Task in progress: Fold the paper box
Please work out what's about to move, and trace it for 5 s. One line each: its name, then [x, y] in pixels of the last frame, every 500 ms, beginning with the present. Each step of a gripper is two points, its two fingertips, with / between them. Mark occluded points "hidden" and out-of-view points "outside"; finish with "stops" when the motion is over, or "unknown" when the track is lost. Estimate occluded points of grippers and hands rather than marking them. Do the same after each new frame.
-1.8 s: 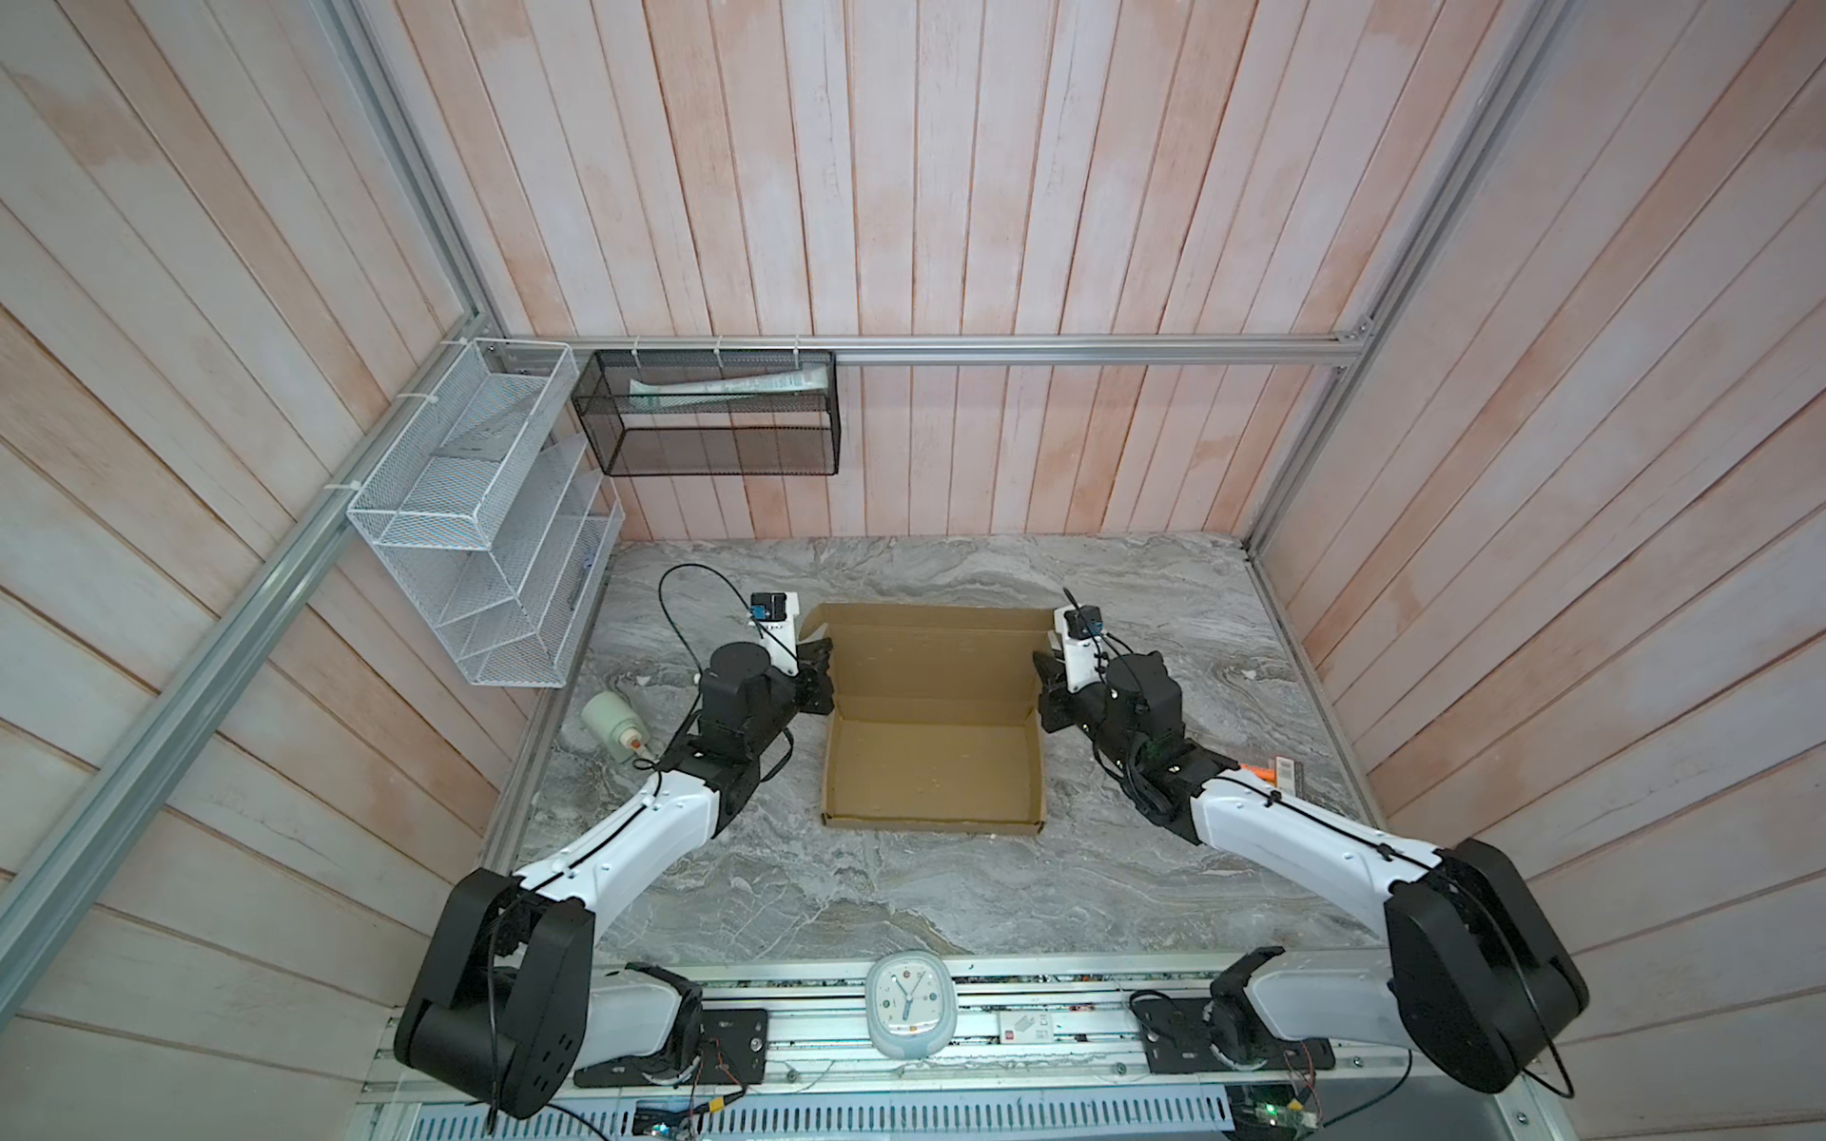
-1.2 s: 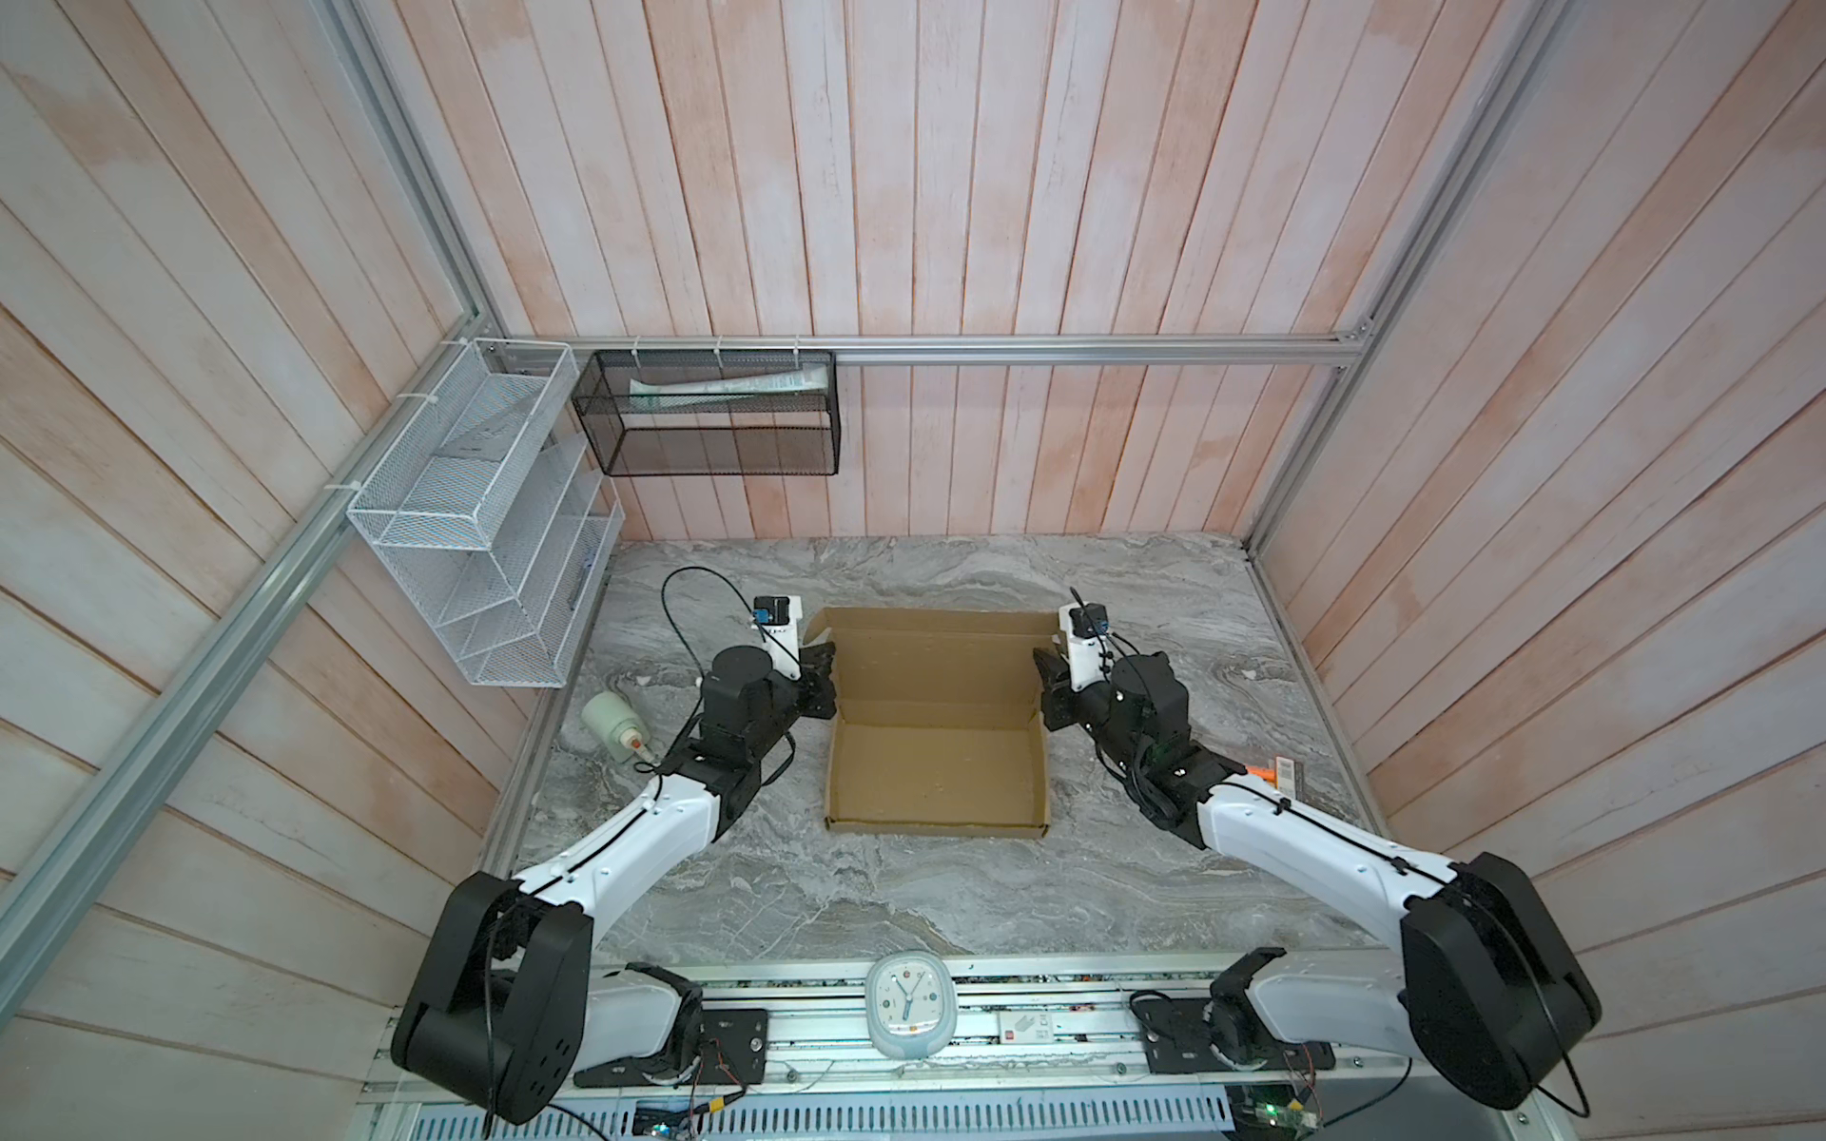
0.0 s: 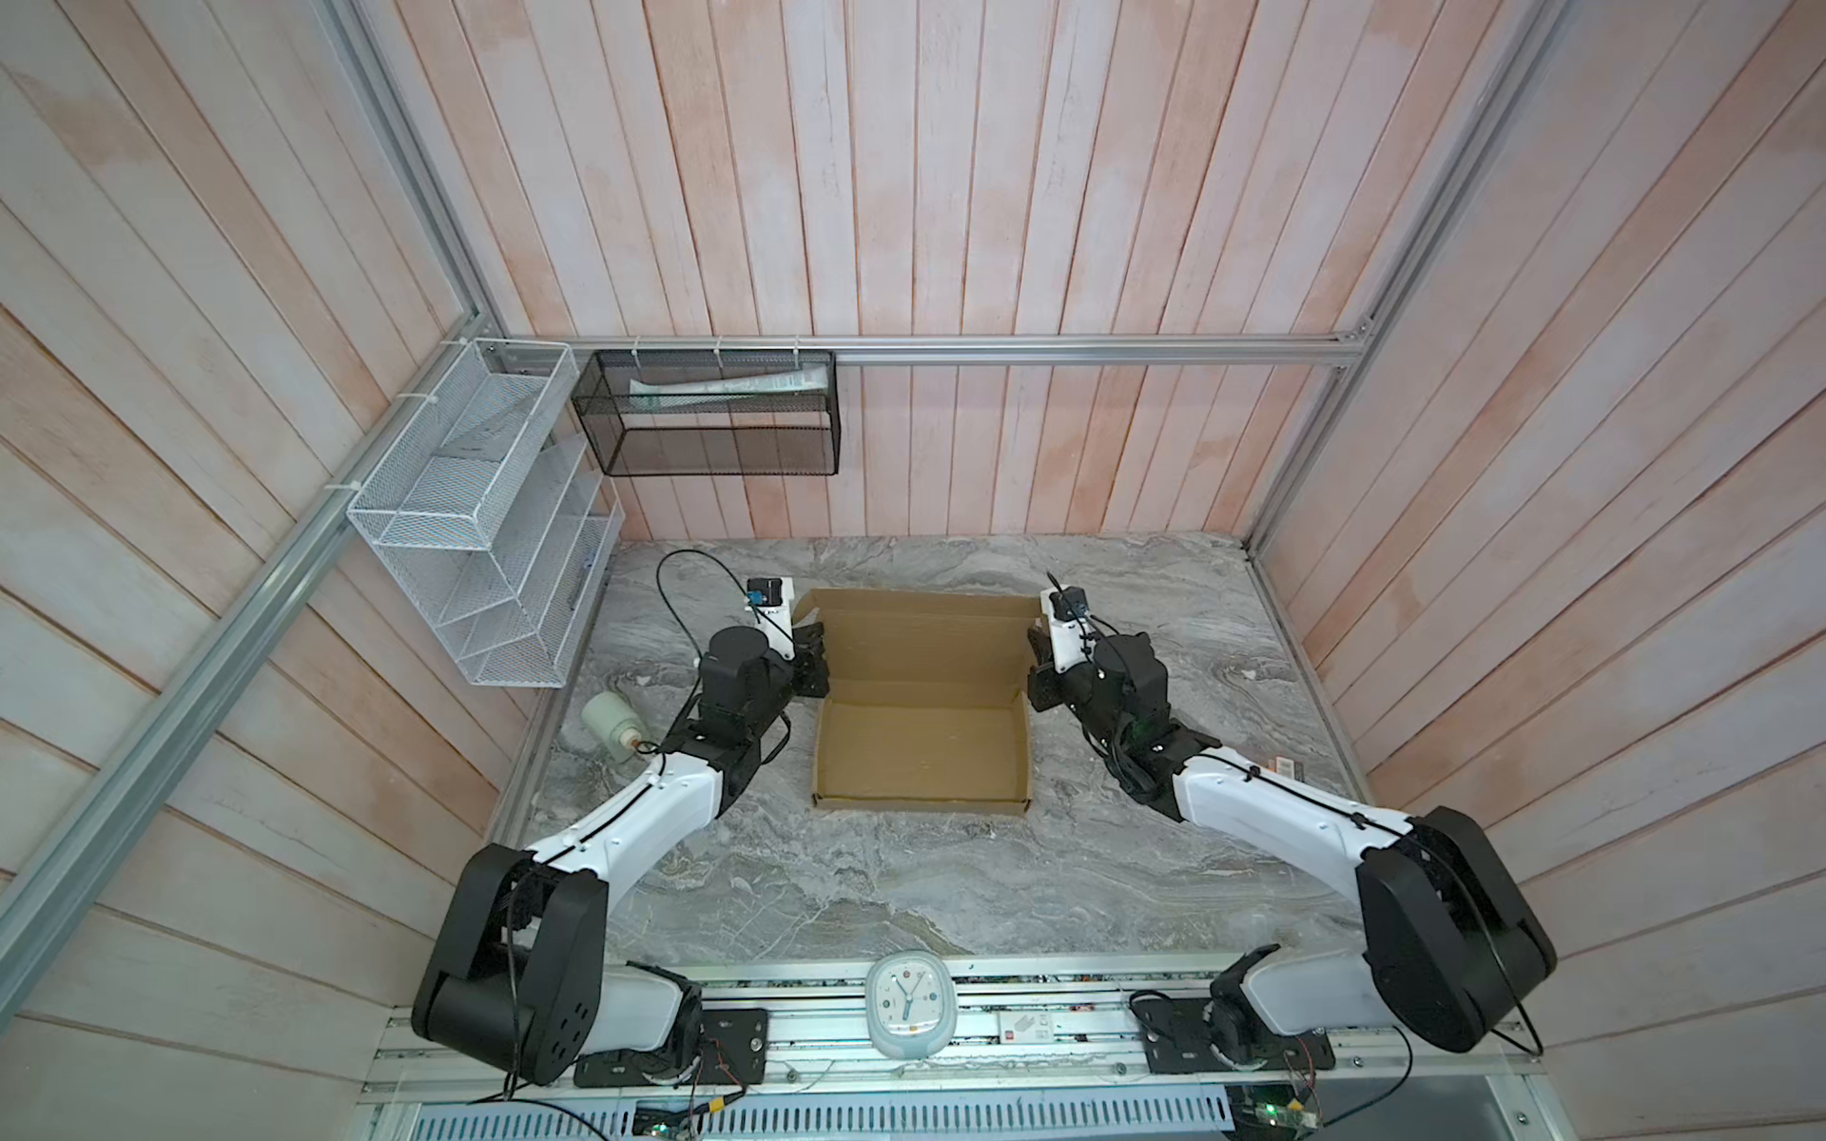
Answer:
brown cardboard box: [924, 699] [919, 704] [912, 710] [902, 717] [902, 731] [905, 737] [906, 743] [904, 748] [900, 753] stops
left gripper: [822, 622]/[816, 630] [817, 627]/[811, 635] [810, 632]/[804, 640] [800, 641]/[794, 650] [793, 658]/[788, 666] [795, 666]/[789, 675] [796, 674]/[790, 683] [796, 679]/[790, 688] [791, 684]/[786, 693] stops
right gripper: [1027, 628]/[1036, 633] [1024, 636]/[1032, 641] [1019, 644]/[1028, 650] [1011, 650]/[1020, 655] [1003, 661]/[1015, 663] [997, 669]/[1012, 672] [993, 677]/[1010, 679] [993, 679]/[1010, 679] [988, 684]/[1005, 684] [986, 692]/[1003, 692] [983, 700]/[1001, 700]

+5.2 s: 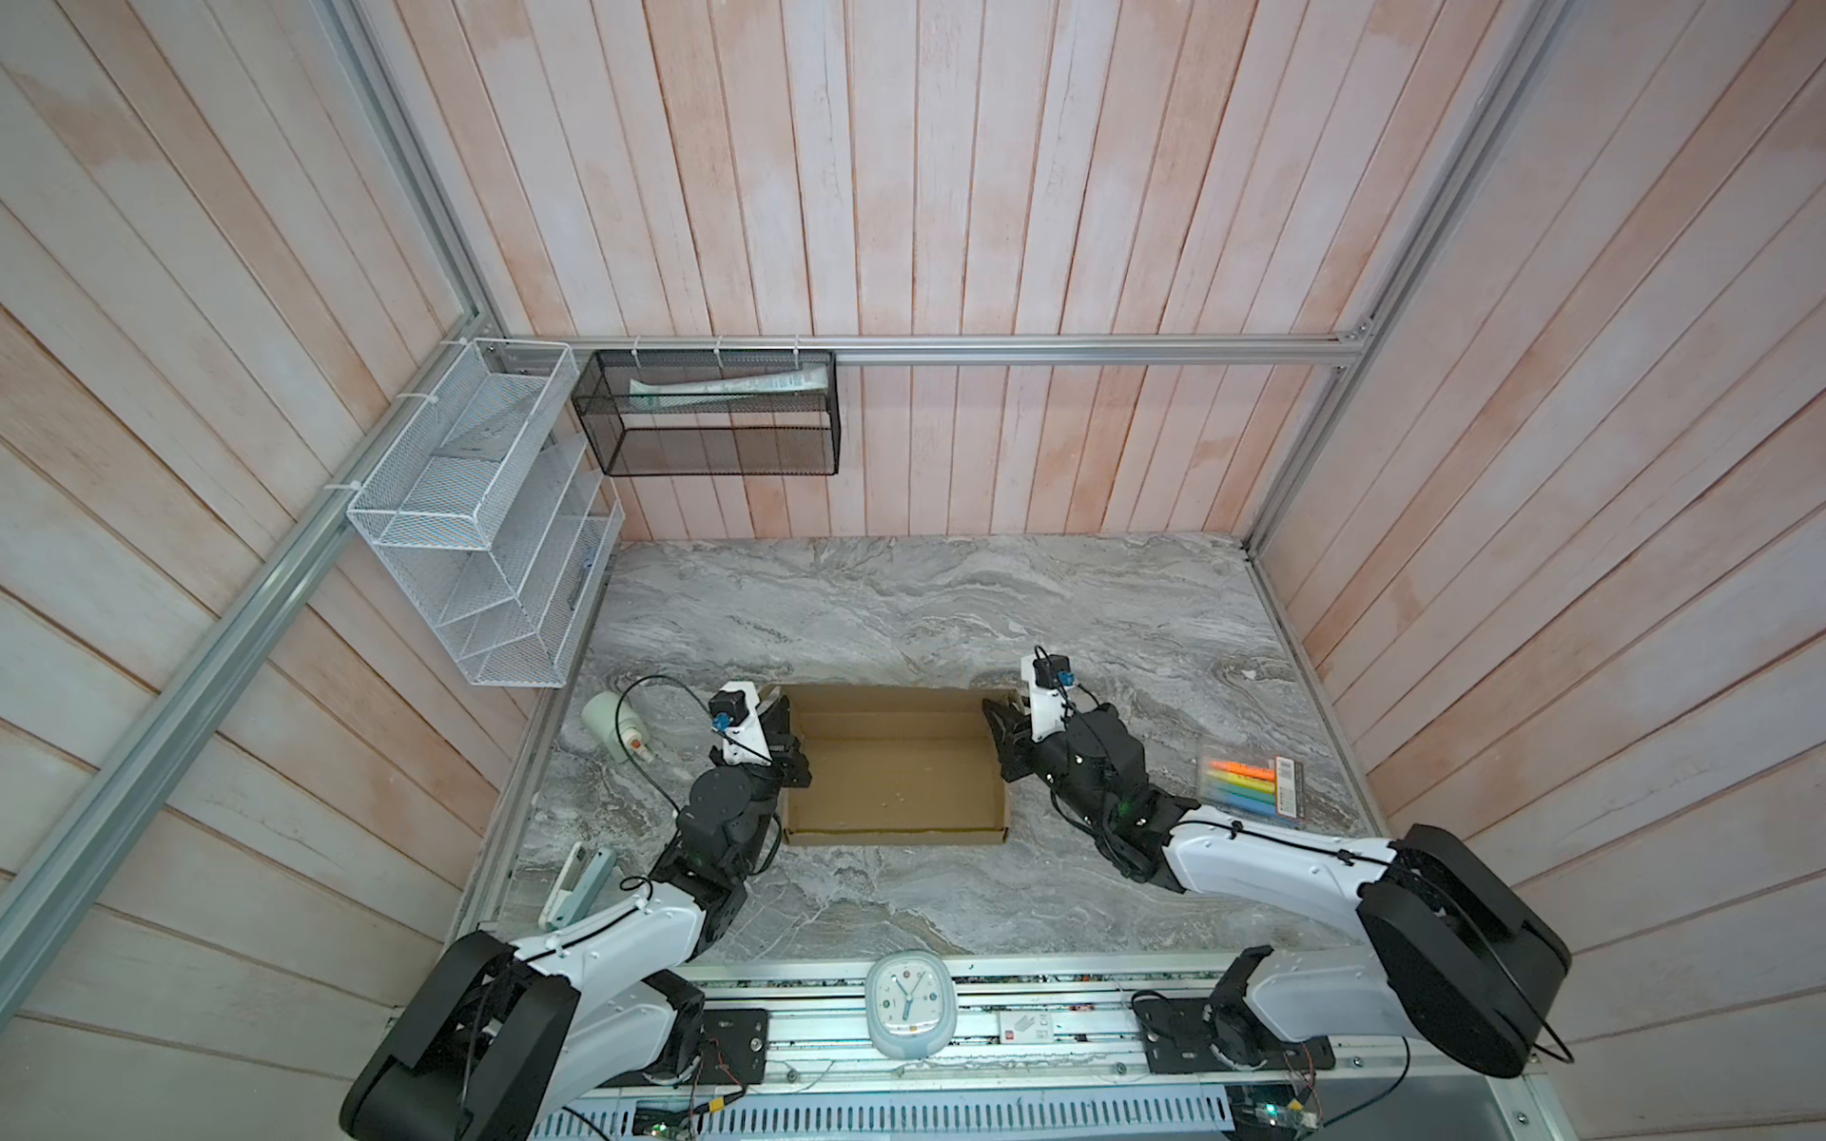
left gripper: [788, 696]/[782, 705] [788, 701]/[782, 709] [790, 704]/[784, 713] [794, 708]/[788, 717] [795, 711]/[789, 720] [797, 713]/[791, 722] [799, 714]/[793, 722] [800, 720]/[794, 728] [804, 743]/[796, 747] [807, 759]/[798, 762] [801, 766]/[786, 768]
right gripper: [981, 702]/[1001, 702] [980, 706]/[1003, 705] [980, 718]/[1011, 710] [987, 730]/[1025, 716] [1016, 728]/[1055, 714] [1028, 702]/[1068, 687] [987, 625]/[1023, 608] [939, 639]/[968, 622] [929, 653]/[958, 636] [927, 657]/[952, 640] [925, 678]/[946, 663]

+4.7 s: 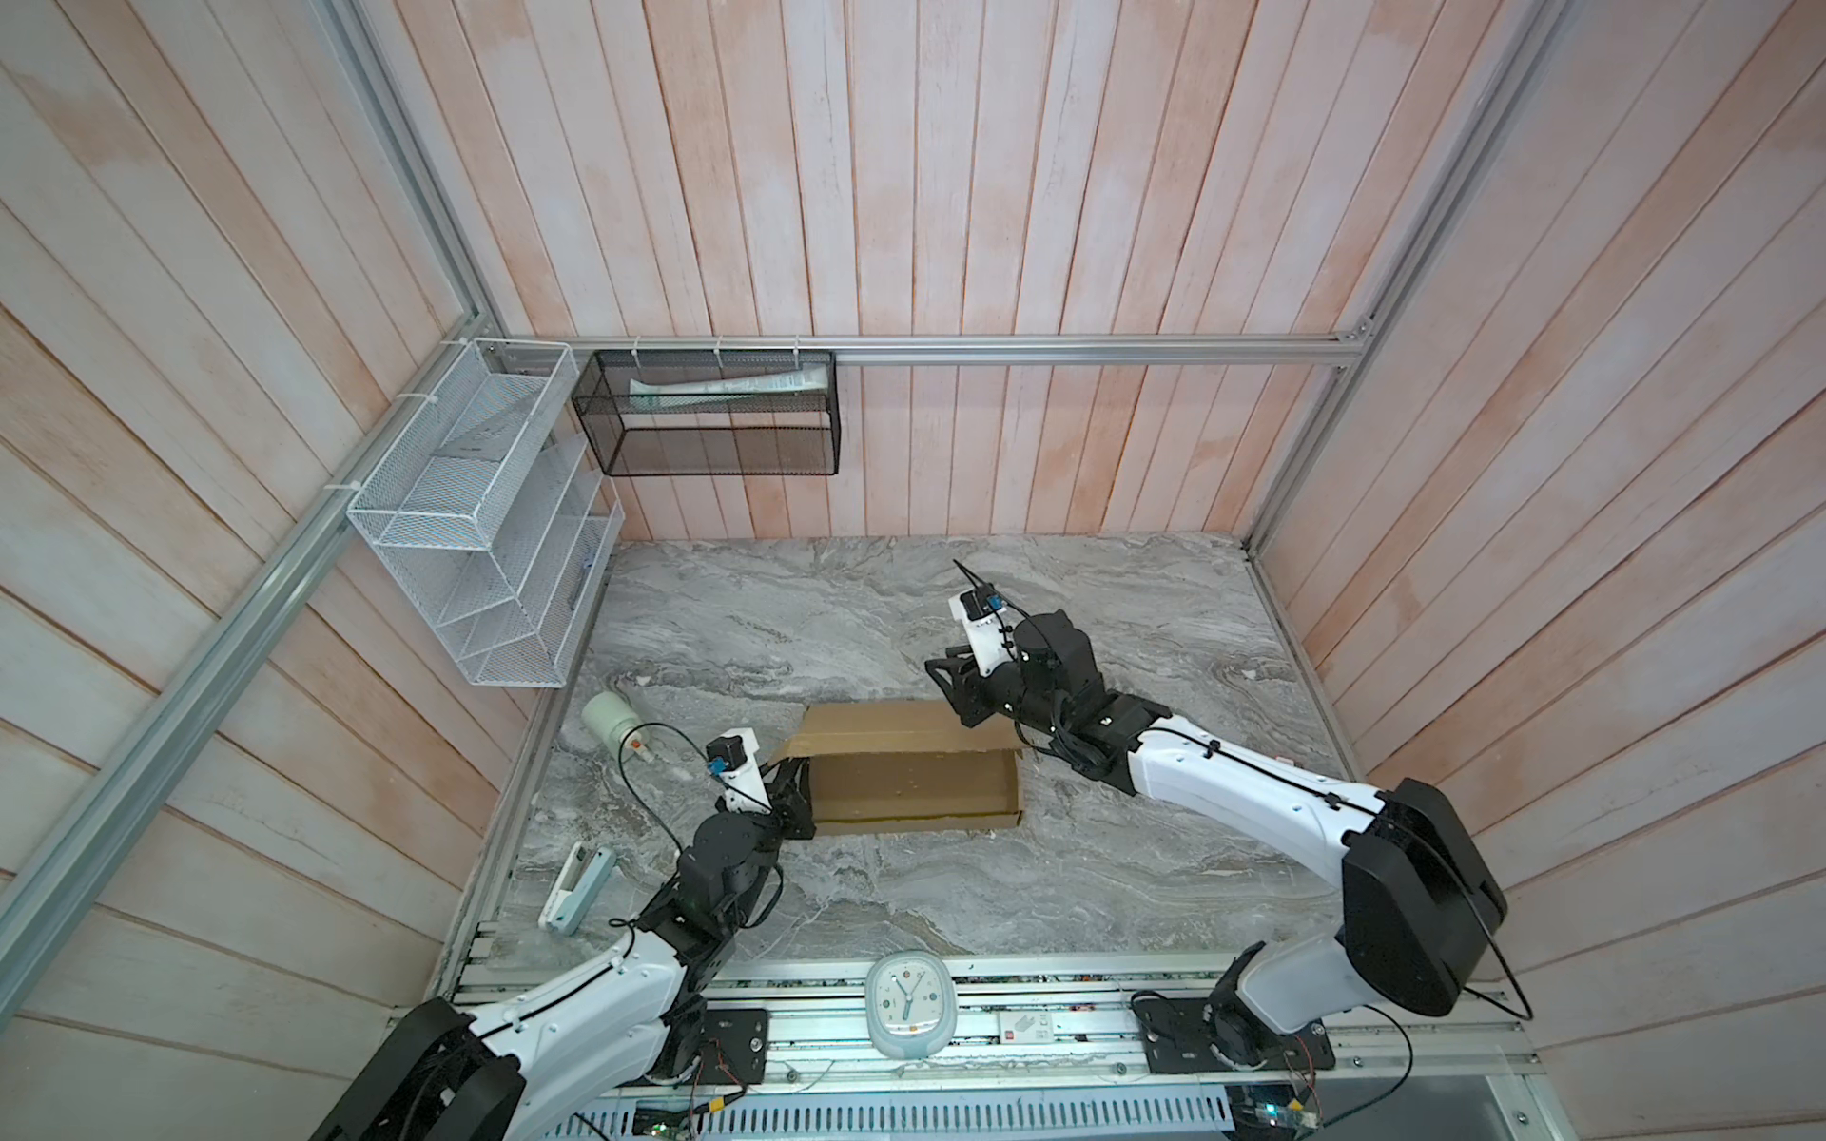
left gripper: [807, 759]/[796, 762] [796, 771]/[780, 773] [785, 782]/[765, 782] [756, 779]/[742, 784] [756, 756]/[742, 762] [776, 753]/[765, 758] [796, 749]/[788, 755] [810, 750]/[804, 755] stops
right gripper: [924, 665]/[947, 648] [926, 687]/[946, 673] [927, 705]/[944, 693] [927, 710]/[944, 699] [930, 725]/[944, 716] [939, 740]/[951, 732] [948, 755]/[958, 749] stops

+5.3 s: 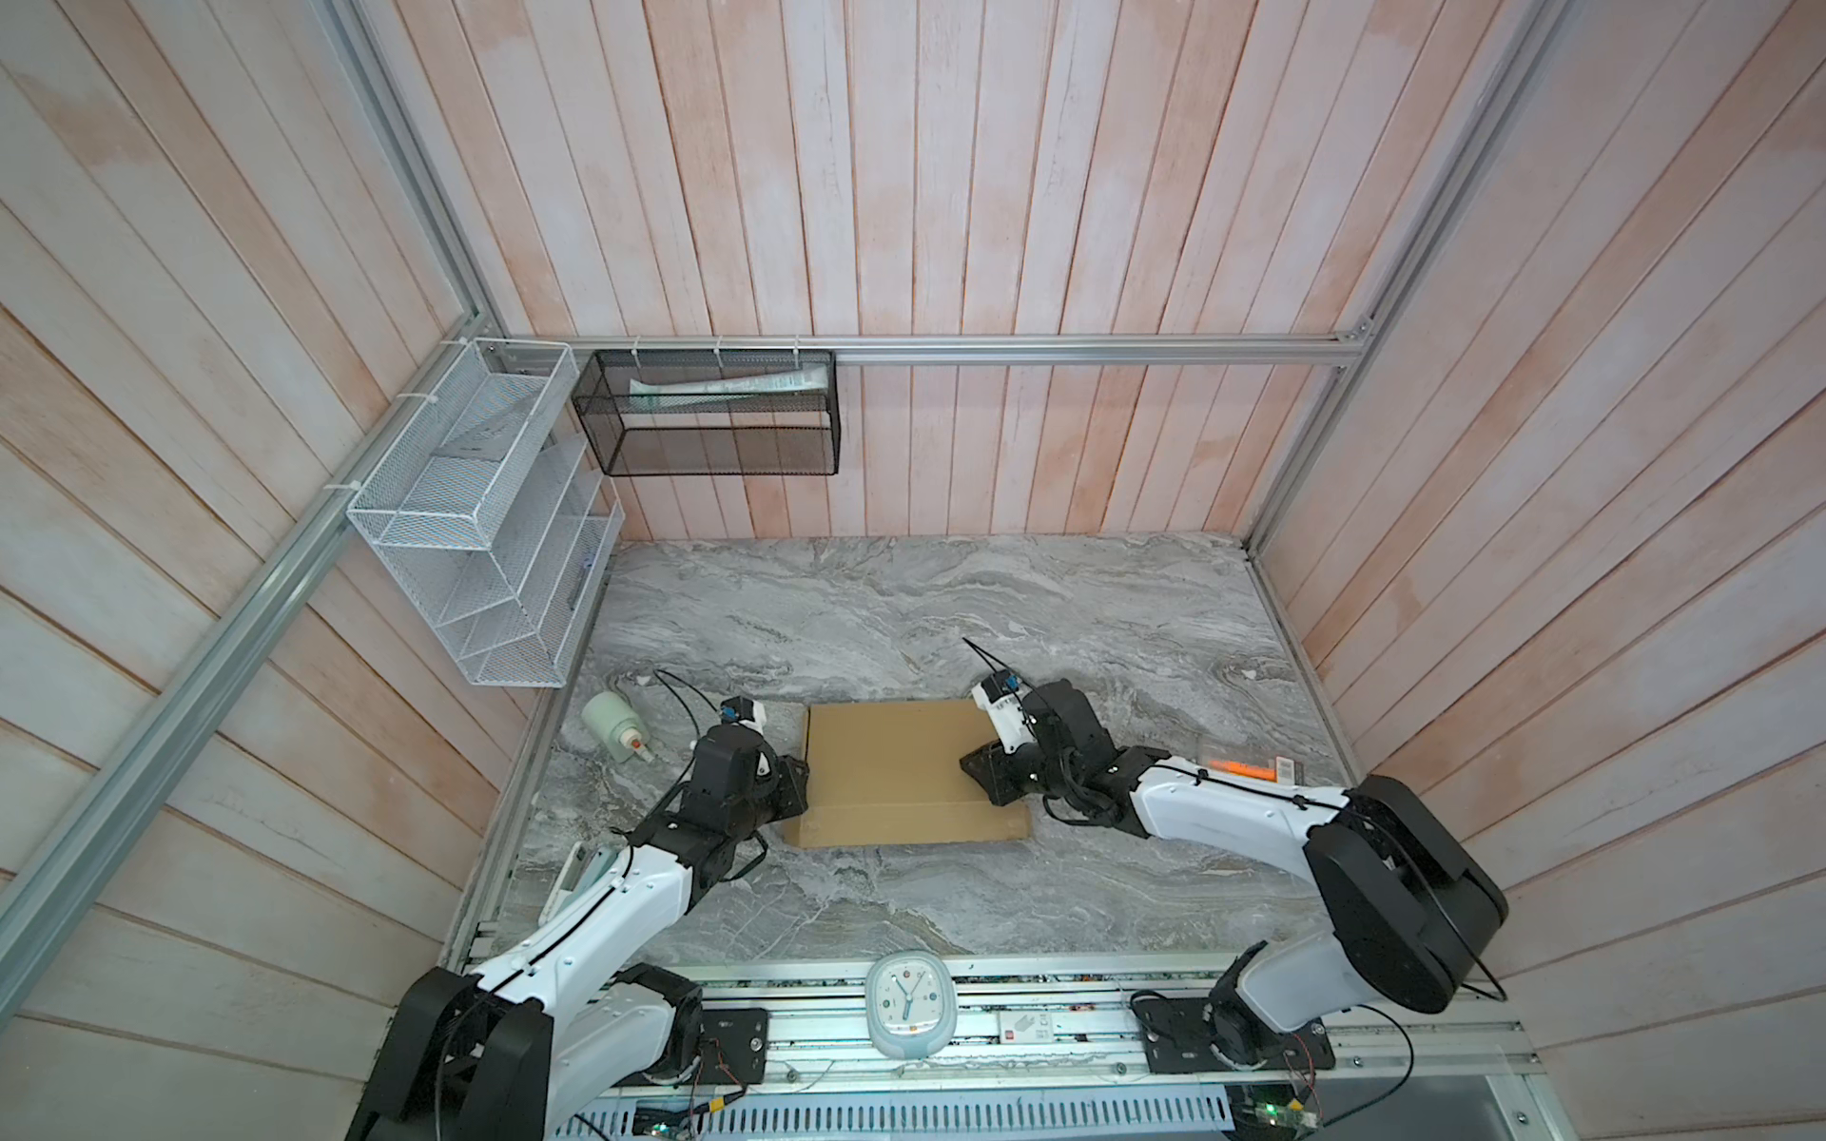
right gripper: [959, 762]/[967, 756] [959, 762]/[967, 756] [967, 750]/[973, 745] [996, 745]/[999, 740] [993, 752]/[999, 747] [993, 762]/[999, 756] [993, 765]/[999, 759] [996, 767]/[1001, 762] [1001, 759]/[1007, 753] stops

